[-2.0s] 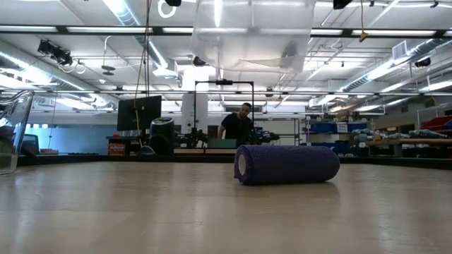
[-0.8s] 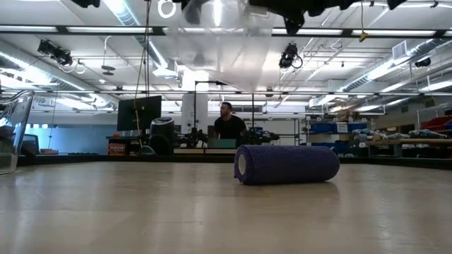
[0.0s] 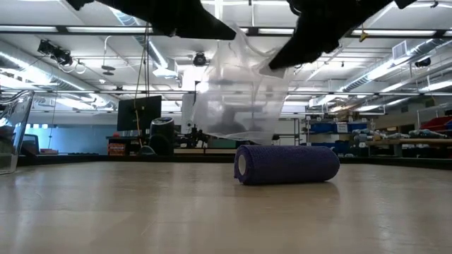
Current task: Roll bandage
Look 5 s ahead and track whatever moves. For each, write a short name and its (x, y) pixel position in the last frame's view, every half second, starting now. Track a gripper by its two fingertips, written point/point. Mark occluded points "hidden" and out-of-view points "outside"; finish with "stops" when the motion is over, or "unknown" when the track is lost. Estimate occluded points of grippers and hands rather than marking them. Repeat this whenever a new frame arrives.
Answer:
purple bandage roll: (287, 165) (287, 165) (287, 165) (284, 165) (280, 104) (276, 88) (274, 90) (273, 87) (262, 82) (245, 75) (233, 62)
clear plastic zip bag: (240, 90) (222, 101) (218, 109) (215, 113) (210, 117) (204, 111) (202, 108) (206, 114) (204, 104) (200, 85) (207, 81)
robot's left gripper: (236, 34)/(236, 34) (219, 47)/(219, 47) (216, 62)/(216, 62) (215, 64)/(215, 64) (212, 71)/(212, 71) (214, 69)/(214, 69) (217, 65)/(217, 65) (216, 67)/(216, 67) (222, 54)/(222, 54) (232, 43)/(232, 43) (237, 35)/(237, 35)
robot's right gripper: (269, 65)/(269, 67) (293, 71)/(291, 73) (337, 113)/(314, 114) (321, 178)/(299, 170) (301, 120)/(299, 120) (295, 89)/(295, 89) (290, 98)/(291, 97) (291, 95)/(292, 95) (282, 91)/(283, 91) (262, 84)/(262, 85) (248, 73)/(248, 74)

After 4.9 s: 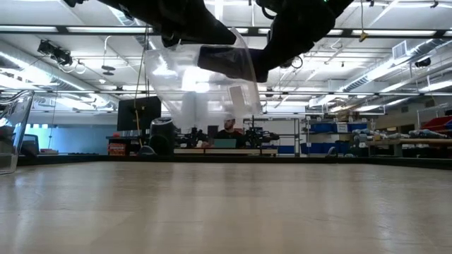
purple bandage roll: (232, 63) (236, 57) (238, 72) (231, 62) (232, 45) (228, 43) (226, 47) (227, 44) (222, 44) (225, 41) (226, 44)
clear plastic zip bag: (203, 81) (222, 83) (226, 59) (219, 44) (216, 31) (212, 29) stops
robot's left gripper: (235, 40)/(235, 40) (237, 31)/(237, 31) outside outside outside outside outside outside outside outside outside
robot's right gripper: (251, 74)/(250, 74) (253, 61)/(251, 64) outside/(287, 5) (291, 1)/(288, 18) outside/(275, 6) outside outside (279, 1)/(281, 15) outside outside/(266, 2) (261, 4)/(261, 8)

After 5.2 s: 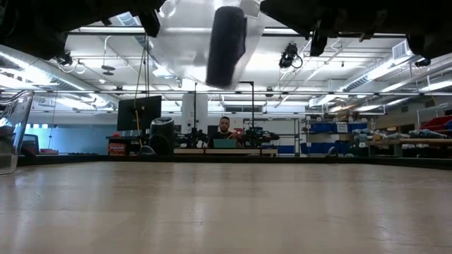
purple bandage roll: (226, 47) (246, 64) (248, 75) (269, 83) (243, 103) (243, 109) (244, 111) (263, 113) (267, 116) (250, 122) (244, 124)
clear plastic zip bag: (210, 30) (232, 55) (245, 55) (261, 55) (235, 66) (230, 69) (230, 72) (242, 79) (245, 84) (232, 85) (229, 86)
robot's left gripper: outside outside outside (183, 25)/(184, 19) outside (256, 5)/outside (260, 7)/outside (255, 12)/(256, 10) (246, 16)/(247, 16) (248, 13)/(249, 12) (249, 12)/(250, 11)
robot's right gripper: (261, 6)/(262, 7) (268, 15)/(268, 15) (275, 12)/(275, 12) outside (261, 11)/(261, 11) (259, 16)/(259, 16) (260, 17)/(260, 17) (260, 16)/(260, 16) (261, 15)/(261, 16) (256, 3)/(256, 8) (259, 3)/(260, 8)

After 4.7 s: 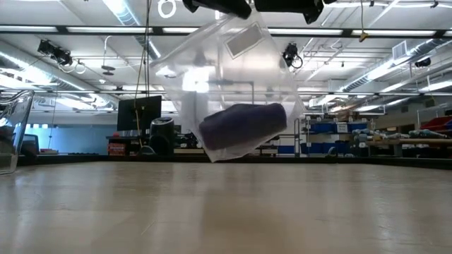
purple bandage roll: (243, 125) (244, 124) (246, 124) (233, 131) (227, 135) (236, 132) (258, 126) (277, 121) (282, 114) (280, 107) (276, 113)
clear plastic zip bag: (227, 86) (230, 86) (232, 87) (224, 90) (218, 92) (224, 90) (242, 91) (258, 91) (269, 85) (276, 77) (262, 79)
robot's left gripper: (249, 13)/(249, 12) (249, 11)/(250, 11) (248, 13)/(249, 12) (231, 34)/(231, 34) (237, 23)/(238, 23) (243, 16)/(243, 15) (237, 23)/(237, 22) (231, 30)/(231, 29) (229, 39)/(229, 39) (231, 36)/(231, 36) outside
robot's right gripper: (255, 4)/(255, 9) (254, 6)/(254, 11) (254, 10)/(254, 10) (256, 10)/(256, 10) (259, 8)/(259, 17) (241, 26)/(241, 30) (242, 25)/(242, 26) (242, 24)/(242, 24) (244, 22)/(244, 22) (251, 0)/(251, 0) (255, 1)/(255, 1)

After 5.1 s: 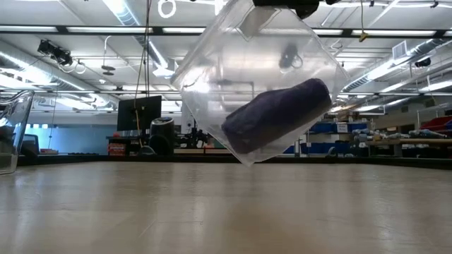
purple bandage roll: (276, 114) (275, 115) (278, 115) (281, 114) (284, 114) (289, 108) (292, 105) (285, 111) (286, 106) (287, 102) (287, 102)
clear plastic zip bag: (259, 80) (258, 80) (262, 81) (266, 82) (269, 83) (272, 79) (272, 76) (266, 77) (267, 74) (267, 70) (266, 69)
robot's left gripper: outside outside (255, 0)/outside outside (240, 15)/(240, 14) (235, 22)/(235, 21) (229, 35)/(229, 34) (217, 51)/(216, 50) (198, 79)/(198, 79) (194, 77)/(194, 77) (197, 67)/(191, 63)
robot's right gripper: (255, 1)/(255, 1) (255, 1)/(255, 1) (254, 1)/(254, 1) (255, 1)/(255, 1) outside outside outside outside outside outside outside

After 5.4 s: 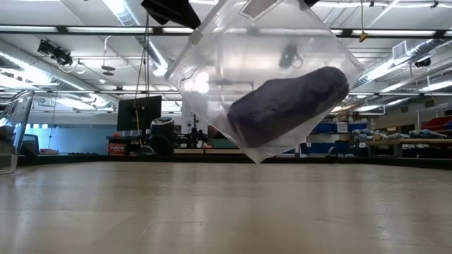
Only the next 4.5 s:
purple bandage roll: (286, 105) (287, 104) (289, 104) (286, 108) (283, 112) (284, 106) (281, 96) (282, 99) (286, 104) (284, 108)
clear plastic zip bag: (263, 70) (261, 70) (259, 70) (258, 73) (257, 76) (257, 70) (255, 61) (255, 64) (257, 67) (255, 71)
robot's left gripper: (200, 27)/(192, 15) (201, 41)/(198, 36) (201, 32)/(197, 25) (197, 51)/(196, 49) (176, 75)/(175, 74) (165, 76)/(163, 74) (156, 20)/outside (162, 0)/outside (42, 38)/(16, 34) (13, 89)/outside

